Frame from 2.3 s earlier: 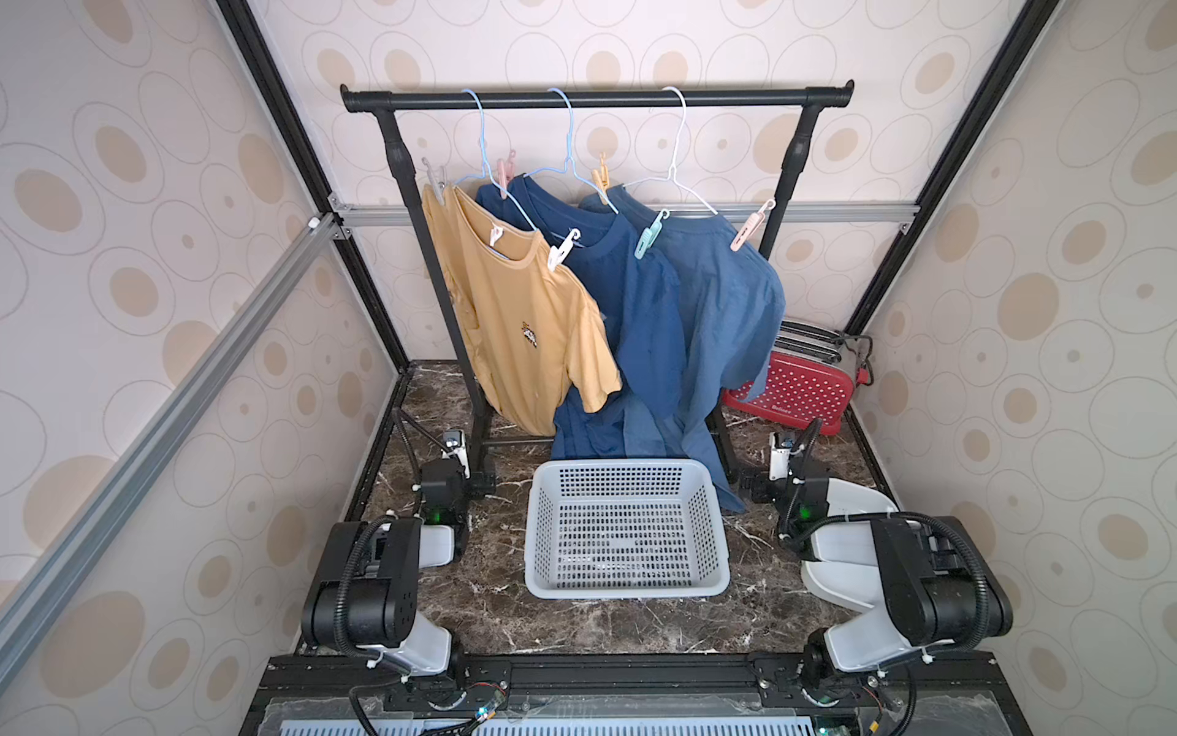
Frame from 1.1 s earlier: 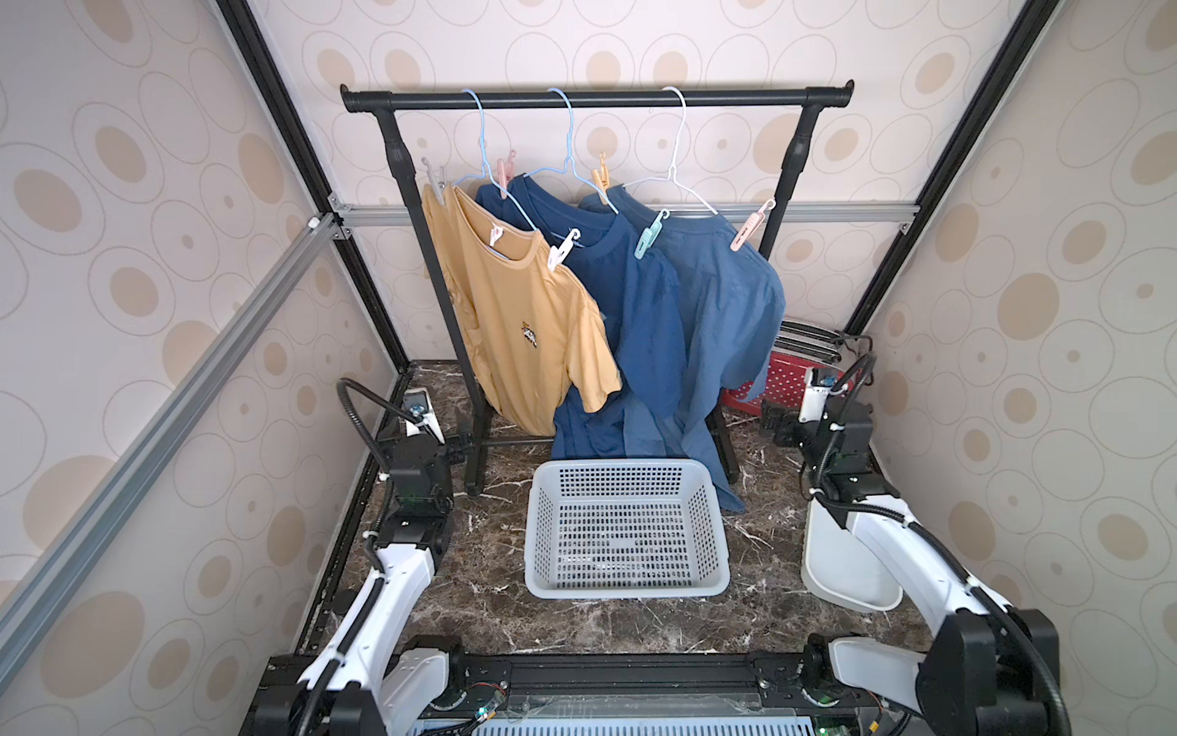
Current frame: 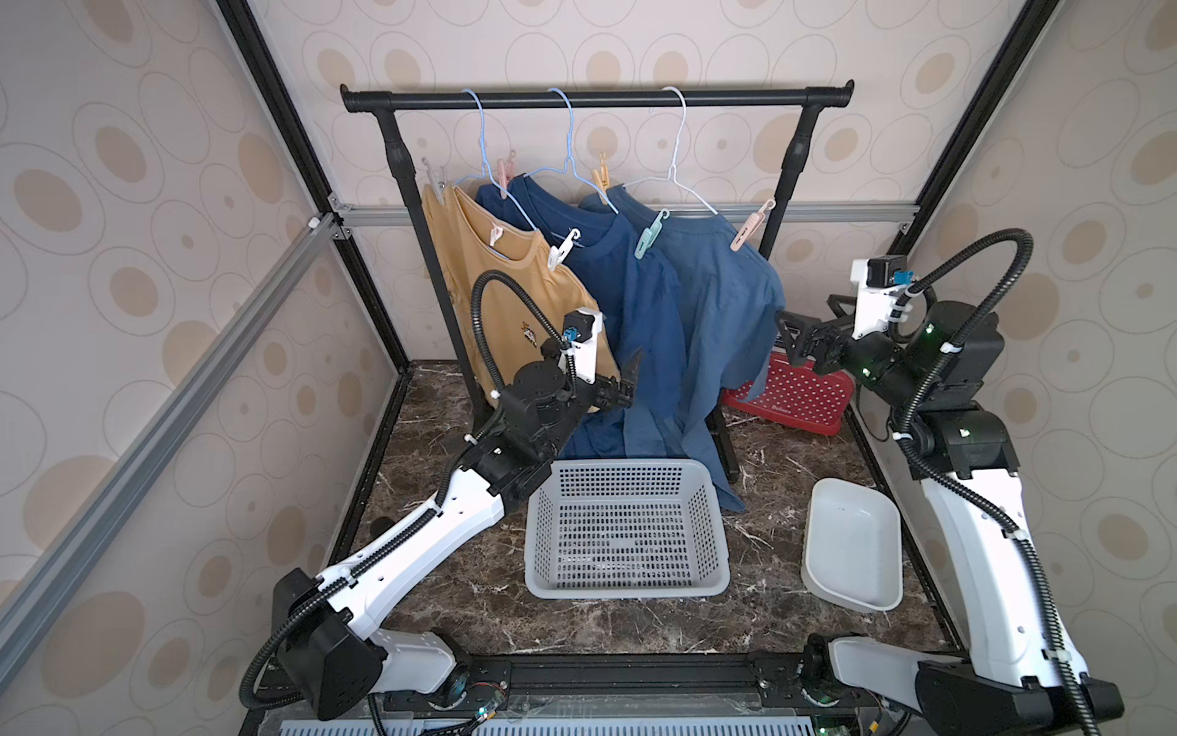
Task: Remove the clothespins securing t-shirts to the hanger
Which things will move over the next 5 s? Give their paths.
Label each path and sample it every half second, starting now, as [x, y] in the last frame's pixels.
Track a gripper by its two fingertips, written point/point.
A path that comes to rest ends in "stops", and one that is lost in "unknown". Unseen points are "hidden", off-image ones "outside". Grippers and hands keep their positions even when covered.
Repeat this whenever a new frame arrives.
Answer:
slate blue t-shirt: [703, 331] [703, 331] [703, 331] [703, 331] [704, 330] [709, 323] [715, 316] [728, 316] [747, 322] [769, 309] [777, 266]
white wire hanger: [675, 180] [675, 180] [675, 180] [675, 180] [678, 178] [694, 169] [709, 160] [734, 153] [765, 148] [806, 118] [842, 47]
pale pink clothespin: [750, 226] [750, 226] [750, 226] [750, 226] [753, 225] [768, 221] [783, 217] [818, 222] [866, 234] [931, 228] [995, 190]
orange clothespin: [601, 180] [601, 180] [601, 180] [601, 180] [605, 178] [621, 166] [637, 154] [655, 142] [674, 129] [693, 86] [691, 26]
left gripper: [616, 368]/[638, 355] [669, 346]/[697, 333] [691, 342]/[719, 331] [694, 339]/[722, 327] [693, 337]/[723, 324] [685, 339]/[714, 327] [677, 341]/[704, 330] [656, 355]/[681, 345] [626, 377]/[649, 367] [605, 397]/[625, 388] [583, 405]/[603, 393]
right gripper: [780, 313]/[772, 339] [763, 283]/[771, 309] [752, 261]/[761, 283] [747, 259]/[754, 273] [745, 257]/[751, 264] [757, 253]/[763, 260] [769, 250]/[775, 256] [799, 259]/[804, 265] [840, 277]/[845, 283] [894, 278]/[899, 287] [938, 250]/[944, 261]

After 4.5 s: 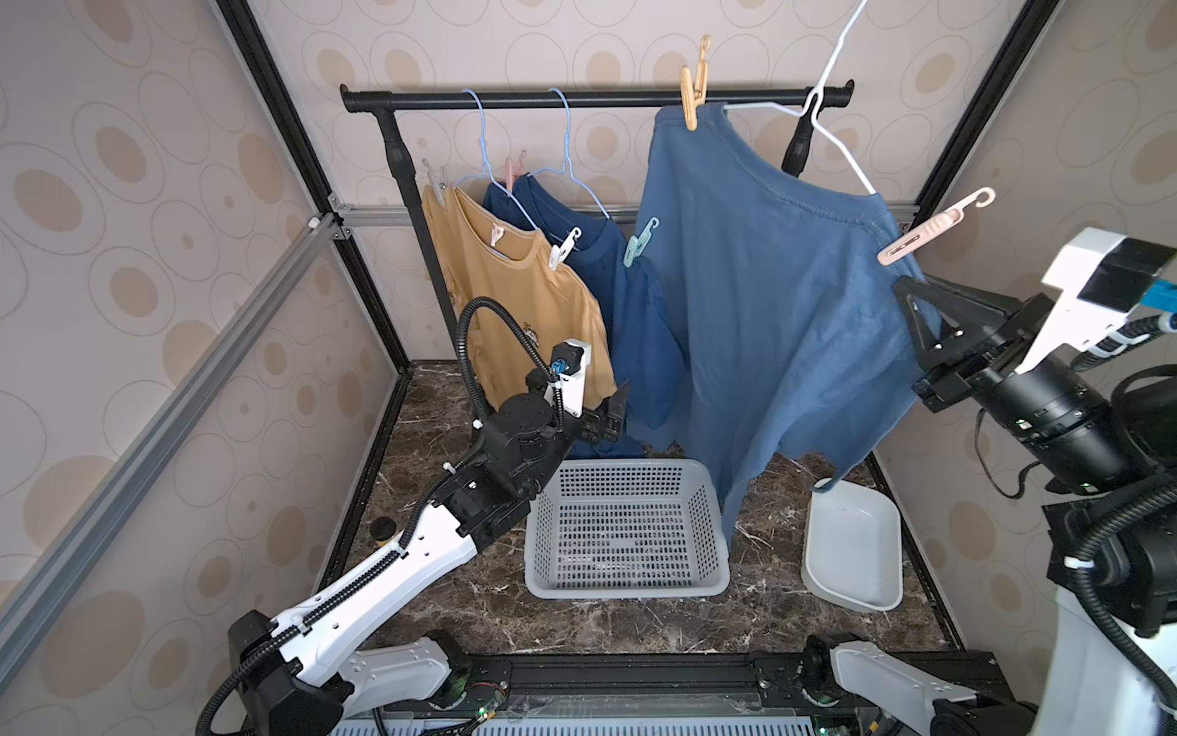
slate blue t-shirt: [769, 309] [777, 266] [759, 326] [719, 418] [690, 466] [670, 501] [660, 511] [658, 506] stops
white wire hanger: [806, 118] [842, 47] [806, 124] [730, 263] [677, 348] [633, 412] [614, 432] [612, 423] stops
pale pink clothespin: [931, 228] [995, 190] [949, 256] [848, 354] [780, 407] [726, 447] [699, 458] [691, 451] [689, 451] [684, 454] [672, 459]
orange clothespin: [693, 86] [691, 26] [660, 96] [612, 236] hidden hidden hidden hidden hidden hidden hidden
left gripper: [605, 397]/[625, 388] [583, 405]/[603, 393] [576, 406]/[597, 393] [573, 407]/[594, 395] [578, 407]/[598, 396] [591, 406]/[609, 393] [595, 400]/[613, 388] [595, 394]/[612, 384] [600, 395]/[610, 390] [599, 402]/[606, 398] [596, 406]/[603, 403]
right gripper: [894, 278]/[899, 287] [938, 250]/[944, 261] [904, 311]/[910, 321] [828, 397]/[834, 406] [772, 444]/[777, 452] [726, 479]/[729, 486] [701, 487]/[703, 494] [691, 478]/[693, 486] [689, 478]/[691, 486] [685, 476]/[687, 486] [673, 464]/[677, 477]

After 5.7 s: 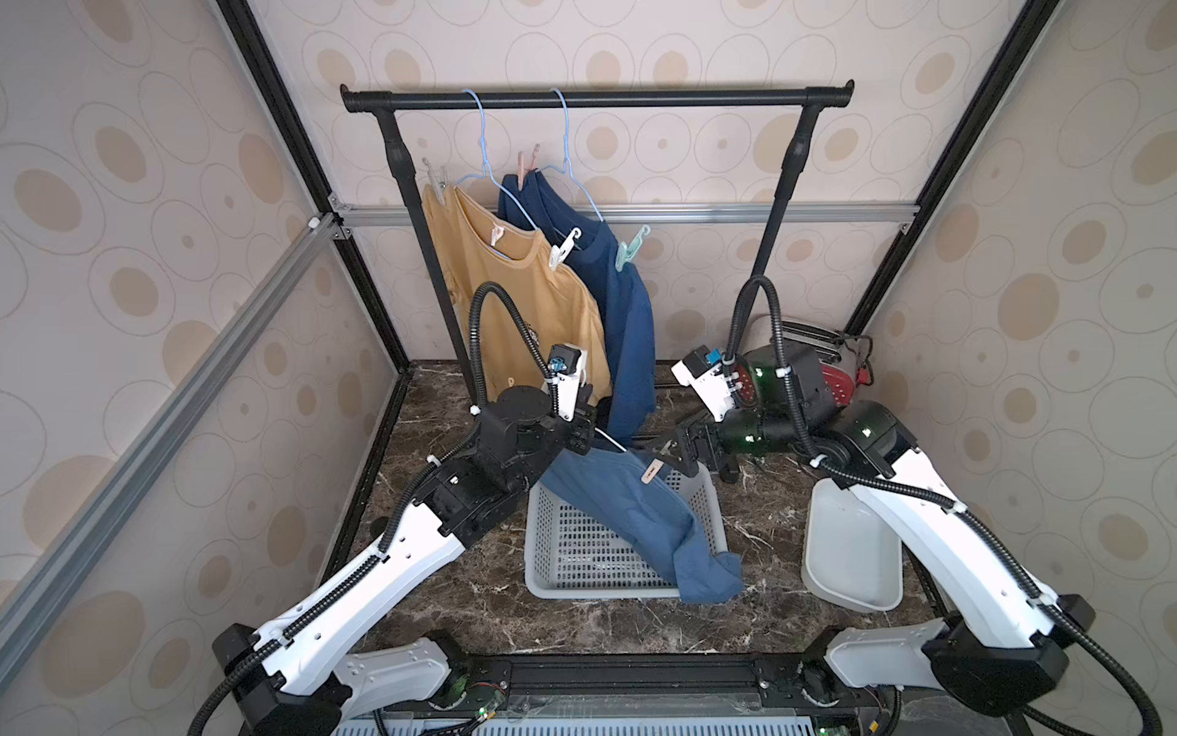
pale pink clothespin: [657, 466] [660, 464] [660, 464] [658, 466] [704, 454] [756, 451] hidden [824, 530] [816, 529] [807, 523] [804, 519]
white plastic tray: [853, 545] [853, 545] [853, 545] [853, 545] [853, 545] [853, 545] [852, 544] [849, 543] [841, 539] [834, 536] [831, 534]
right gripper: [657, 447]/[662, 464] [655, 453]/[660, 473] [657, 454]/[663, 470] [658, 458]/[662, 466] [701, 448]/[705, 455] [778, 463]/[782, 469] [822, 498]/[828, 503] [821, 516]/[828, 517] [812, 521]/[820, 521] [800, 517]/[819, 517] [764, 494]/[788, 500]

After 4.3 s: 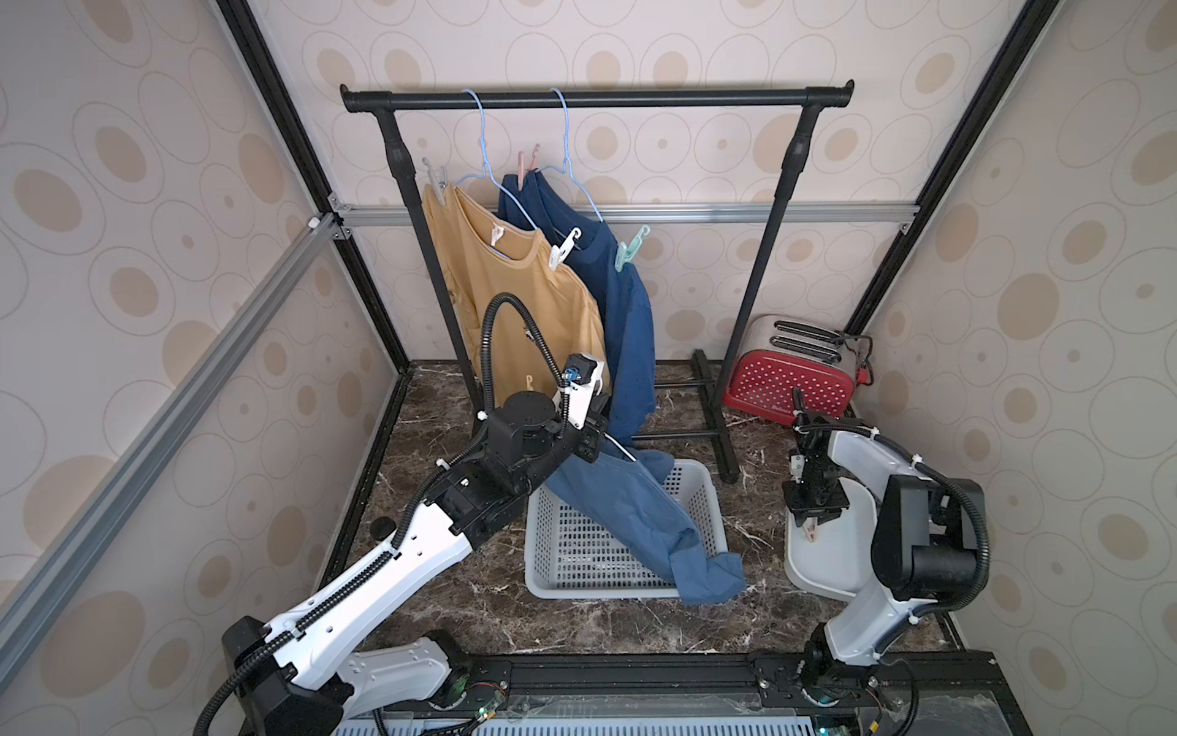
slate blue t-shirt: [644, 519] [644, 519] [645, 515] [648, 508] [652, 503] [653, 502] [653, 500] [652, 497] [651, 493] [656, 496] [662, 502]
white wire hanger: [601, 434] [600, 436] [601, 427] [602, 414] [603, 406] [603, 404] [603, 403] [606, 404] [608, 404] [612, 424] [616, 451]
orange clothespin: hidden hidden hidden hidden hidden hidden hidden hidden [550, 390] [552, 404] [554, 424]
left gripper: [601, 414]/[609, 410] [600, 416]/[607, 412] [602, 407]/[609, 403] [604, 393]/[612, 389] [605, 384]/[612, 380] [604, 382]/[612, 378] [603, 381]/[611, 377] [569, 389]/[582, 378] [534, 396]/[554, 379] [521, 390]/[546, 384] [520, 377]/[548, 392]
right gripper: [804, 519]/[816, 519] [794, 515]/[822, 515] [718, 463]/[737, 478] [664, 428]/[677, 451] [629, 416]/[643, 439] [606, 410]/[618, 428] [594, 405]/[600, 416] [599, 404]/[603, 414] [603, 403]/[607, 411] [605, 418]/[608, 425] [604, 440]/[606, 447]

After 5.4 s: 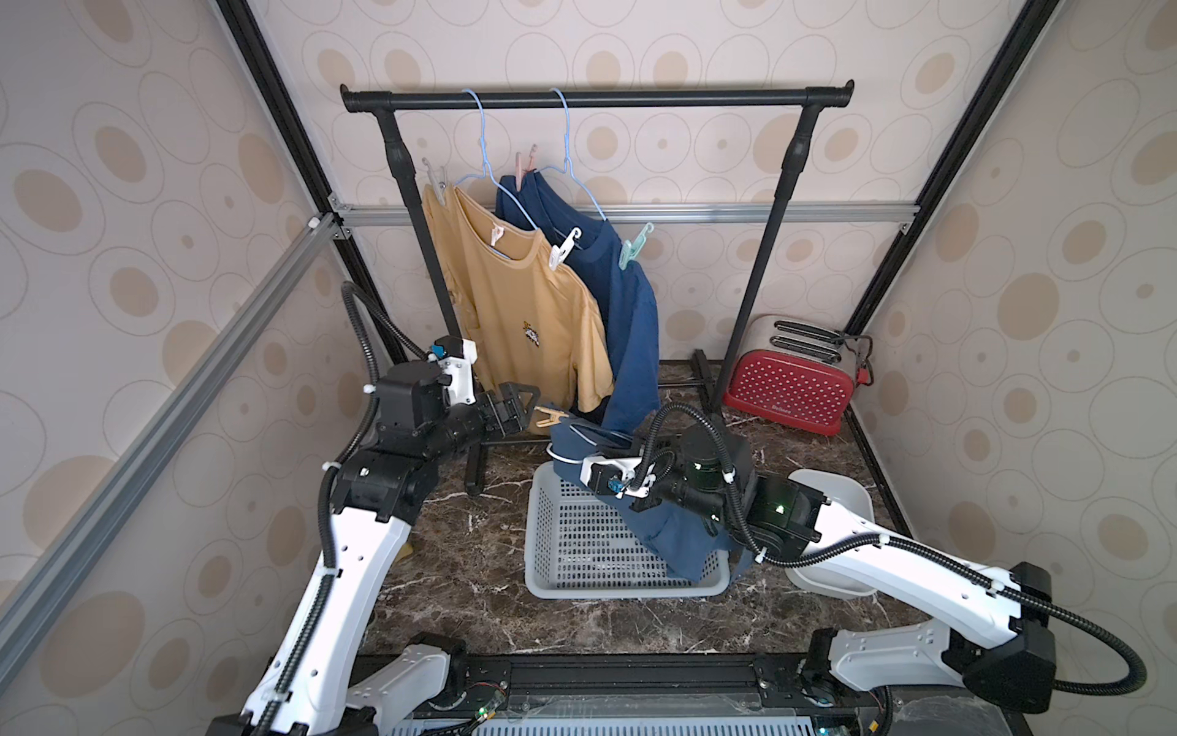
white wire hanger: [612, 454] [619, 465] [625, 473] [629, 476] [629, 474] [629, 473] [629, 472] [628, 462] [610, 441] [601, 441] [612, 470]
orange clothespin: [548, 418] [550, 443] [559, 460] [563, 463] [559, 458] [556, 456] [554, 458] [549, 459] [542, 462] [542, 461] [549, 455]
left gripper: [506, 385]/[539, 390] [506, 434]/[528, 447] [531, 457]/[544, 484] [546, 458]/[556, 485] [545, 454]/[552, 474] [544, 455]/[549, 465] [544, 458]/[548, 465] [541, 459]/[544, 467] [536, 462]/[539, 469] [538, 460]/[542, 468] [547, 453]/[555, 462]
right gripper: [598, 438]/[600, 445] [603, 447]/[605, 454] [610, 455]/[612, 462] [614, 457]/[616, 465] [614, 455]/[616, 463] [614, 454]/[616, 462] [615, 457]/[617, 464] [620, 454]/[622, 462] [602, 436]/[605, 444] [594, 439]/[598, 446] [610, 469]/[614, 477]

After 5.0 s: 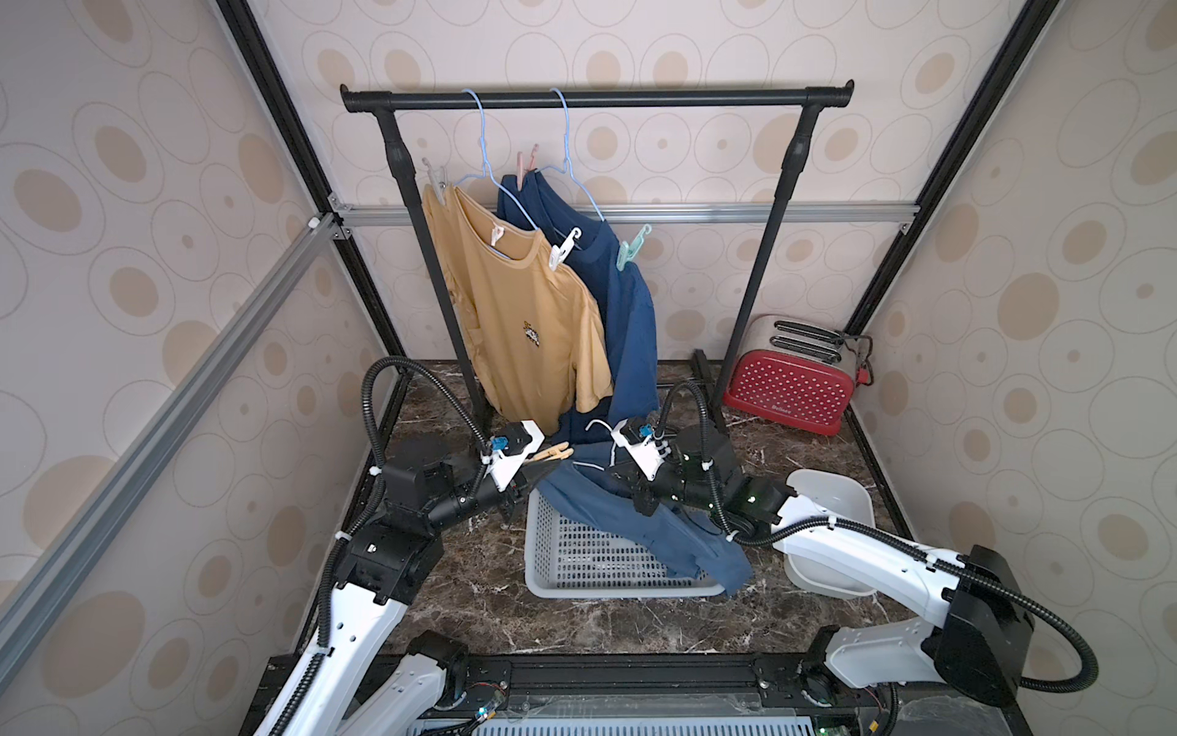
orange clothespin: [548, 454] [560, 454] [570, 451] [609, 442] [620, 451] [616, 454] hidden hidden hidden hidden hidden
left gripper: [546, 453]/[554, 462] [559, 452]/[566, 461] [570, 449]/[577, 458] [605, 440]/[611, 449] [616, 447]/[620, 456] [614, 451]/[618, 460] [614, 449]/[619, 466] [614, 447]/[620, 473] [623, 464]/[627, 488] [631, 480]/[635, 502] [631, 480]/[635, 502]
right gripper: [609, 469]/[612, 477] [628, 473]/[632, 486] [647, 478]/[653, 497] [647, 473]/[651, 500] [614, 453]/[614, 482] [605, 451]/[605, 473] [606, 454]/[607, 468] [607, 456]/[609, 464] [688, 483]/[691, 490] [769, 510]/[772, 517] [796, 521]/[802, 528]

